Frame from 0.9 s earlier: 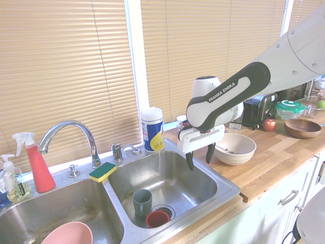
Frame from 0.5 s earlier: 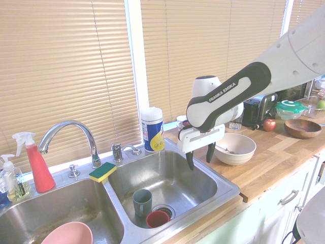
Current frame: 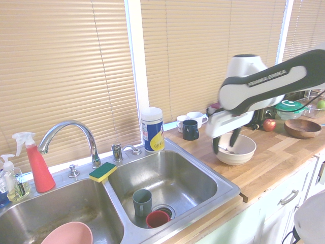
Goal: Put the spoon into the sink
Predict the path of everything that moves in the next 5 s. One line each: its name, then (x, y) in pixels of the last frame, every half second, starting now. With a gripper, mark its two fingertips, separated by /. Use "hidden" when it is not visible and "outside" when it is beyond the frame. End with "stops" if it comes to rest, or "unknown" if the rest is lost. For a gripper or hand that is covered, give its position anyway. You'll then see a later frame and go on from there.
metal spoon: (226, 150) (226, 150) (226, 150) (226, 150) (226, 150) (226, 150) (224, 147) (225, 146) (229, 137) (217, 132) (199, 150)
robot gripper: (216, 154)/(231, 146) (231, 143)/(241, 135) (227, 148)/(233, 138) (224, 152)/(229, 144) (224, 152)/(228, 147) (225, 153)/(228, 148) (225, 152)/(227, 150) (225, 151)/(227, 148) (228, 141)/(230, 139) (217, 137)/(219, 135) (199, 155)/(201, 152)

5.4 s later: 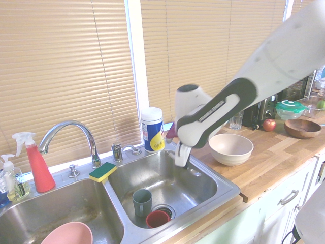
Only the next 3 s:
metal spoon: (185, 165) (174, 184) (172, 191) (172, 193) (171, 195) stops
robot gripper: (185, 169)/(187, 167) (174, 187)/(176, 185) (173, 195)/(175, 193) (173, 197)/(175, 195) (173, 198)/(175, 196) stops

